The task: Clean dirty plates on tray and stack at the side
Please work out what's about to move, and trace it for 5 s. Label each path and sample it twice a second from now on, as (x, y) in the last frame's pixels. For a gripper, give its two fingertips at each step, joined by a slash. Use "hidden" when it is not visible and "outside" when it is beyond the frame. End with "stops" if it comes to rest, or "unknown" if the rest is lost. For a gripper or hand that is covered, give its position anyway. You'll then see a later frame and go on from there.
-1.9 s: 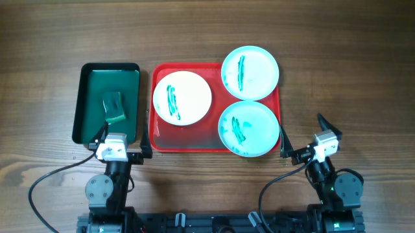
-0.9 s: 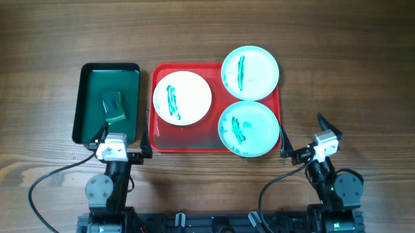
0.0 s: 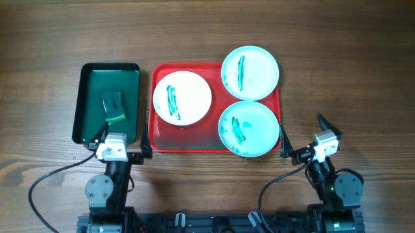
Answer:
robot's left gripper: (109, 122)/(144, 124) (109, 122)/(144, 124) (109, 122)/(144, 124) (109, 122)/(144, 124) (109, 121)/(145, 123) (105, 121)/(142, 123) (94, 99)/(133, 96) (101, 86)/(138, 79) (80, 95)/(114, 79) (74, 98)/(107, 81) (85, 99)/(107, 88)
robot's right gripper: (281, 126)/(316, 114) (281, 126)/(316, 114) (281, 126)/(316, 114) (281, 125)/(316, 114) (278, 127)/(313, 111) (280, 119)/(316, 104) (269, 77)/(299, 62) (262, 55)/(288, 50) (221, 79)/(234, 79) (209, 91)/(217, 90) (207, 99)/(208, 99)

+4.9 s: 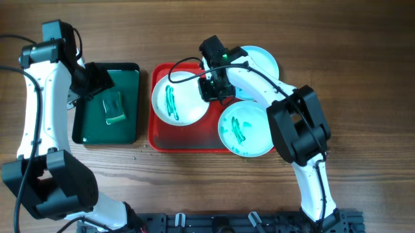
white plate: (181, 98) (180, 101) (180, 101) (180, 101) (179, 101) (179, 101) (179, 101) (179, 98) (180, 93) (191, 93) (195, 94)
green sponge: (114, 107) (114, 107) (114, 108) (114, 110) (111, 109) (109, 102) (109, 100) (109, 97) (118, 93) (148, 84) (168, 89)
dark green water basin: (107, 104) (107, 104) (107, 104) (107, 104) (107, 104) (106, 102) (105, 98) (106, 101) (109, 112) stops
robot's left gripper: (83, 101)/(109, 87) (93, 101)/(109, 94) (108, 111)/(114, 109) (113, 109)/(113, 109) (107, 98)/(107, 98) (109, 103)/(109, 103) (109, 98)/(109, 98) (111, 107)/(111, 107) (116, 85)/(116, 85) (149, 77)/(150, 77) (177, 86)/(177, 86)
robot's right gripper: (206, 100)/(209, 99) (207, 99)/(207, 99) (207, 98)/(207, 98) (207, 98)/(207, 98) (206, 97)/(206, 97) (206, 97)/(206, 97) (206, 97)/(206, 97) (206, 97)/(206, 97) (208, 90)/(208, 90) (223, 96)/(223, 96) (222, 95)/(222, 95)

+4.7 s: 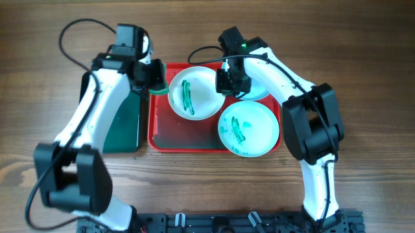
white plate: (196, 93) (195, 95) (193, 94) (192, 96) (190, 97) (188, 99) (186, 100) (185, 103) (184, 108) (188, 100) (200, 86)
green sponge: (158, 82) (175, 94) (187, 96) (185, 97) (192, 103) (191, 105) (191, 101) (189, 98) (180, 106) (177, 90) (158, 85)
robot's left gripper: (159, 78)/(159, 78) (179, 89)/(179, 89) (193, 102)/(193, 102) (176, 88)/(176, 88) (197, 106)/(197, 106) (173, 90)/(173, 90) (200, 105)/(200, 105) (174, 88)/(174, 88) (189, 113)/(189, 113) (171, 87)/(171, 87) (158, 80)/(158, 80)
robot's right gripper: (224, 94)/(225, 94) (221, 97)/(221, 97) (221, 96)/(221, 96) (218, 96)/(218, 96) (218, 97)/(218, 97) (213, 99)/(213, 99) (212, 102)/(213, 102) (211, 101)/(211, 101) (210, 104)/(211, 104) (211, 103)/(212, 103) (235, 83)/(235, 83)

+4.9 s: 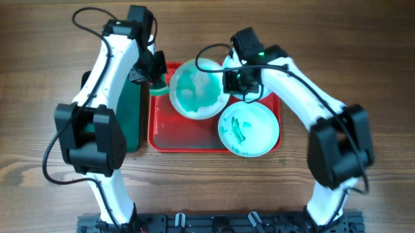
white plate: (199, 89) (204, 75) (206, 68) (199, 85) (193, 101) (190, 108) (189, 107) (188, 103) (187, 89) stops
green sponge: (158, 85) (160, 86) (161, 86) (162, 85) (162, 85) (163, 85) (163, 84) (165, 84) (171, 83) (184, 99) (187, 91)
robot's left gripper: (158, 80)/(158, 80) (161, 77)/(161, 77) (162, 81)/(162, 81) (162, 81)/(162, 81) (162, 81)/(162, 81) (162, 80)/(162, 80) (162, 80)/(162, 80) (163, 80)/(163, 80) (171, 82)/(171, 82) (186, 101)/(186, 101) (179, 90)/(179, 90)
robot's right gripper: (228, 90)/(229, 90) (241, 82)/(241, 82) (236, 73)/(237, 73) (228, 79)/(228, 79) (218, 104)/(219, 104) (213, 89)/(221, 86) (213, 93)/(215, 92) stops

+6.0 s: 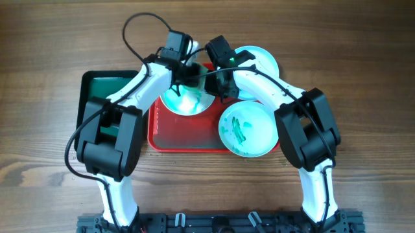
white plate: (187, 89) (185, 98) (182, 100) (201, 73) (214, 53) (219, 47) (206, 74) (249, 72) (297, 83) (315, 105) (315, 106)
green sponge: (195, 76) (167, 97) (164, 70) (160, 70) (157, 71) (157, 71) (149, 79) (144, 85) stops
robot's left gripper: (191, 74)/(191, 74) (169, 97)/(169, 97) (163, 67)/(163, 67) (159, 68)/(160, 68) (158, 68)/(158, 68) (158, 67)/(158, 67) (148, 76)/(148, 76) (144, 79)/(144, 79) (144, 79)/(144, 79) (144, 77)/(144, 77) (146, 76)/(146, 76)
robot's right gripper: (215, 92)/(216, 92) (210, 94)/(213, 95) (210, 98)/(210, 98) (240, 69)/(240, 69) (234, 61)/(234, 61) (233, 58)/(234, 58) (232, 73)/(232, 73) (283, 59)/(283, 59) (351, 94)/(352, 94) (333, 117)/(337, 121) (280, 117)/(289, 120)

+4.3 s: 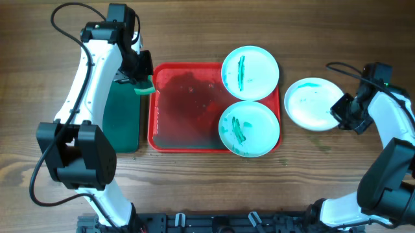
light teal plate: (249, 129) (249, 129) (249, 129) (247, 128) (230, 125) (196, 116) (181, 113) (181, 113) (182, 111) (183, 105) (182, 107)
green sponge: (144, 85) (146, 83) (147, 83) (147, 83) (147, 82) (147, 82) (147, 82) (147, 82) (147, 82) (149, 83) (162, 92)
robot's left gripper: (144, 78)/(144, 78) (146, 76)/(146, 76) (146, 76)/(146, 76) (146, 76)/(146, 76) (146, 75)/(146, 75) (146, 75)/(146, 75) (146, 75)/(146, 75) (146, 75)/(146, 75) (146, 74)/(146, 74) (146, 74)/(146, 74) (164, 91)/(164, 91)
robot's right gripper: (340, 121)/(342, 123) (301, 102)/(308, 105) (278, 132)/(287, 134) (274, 134)/(279, 135) (256, 135)/(260, 136) (227, 120)/(230, 120) (209, 112)/(218, 111) (207, 103)/(214, 102) (207, 106)/(208, 106) (211, 108)/(212, 108) (210, 108)/(210, 109)

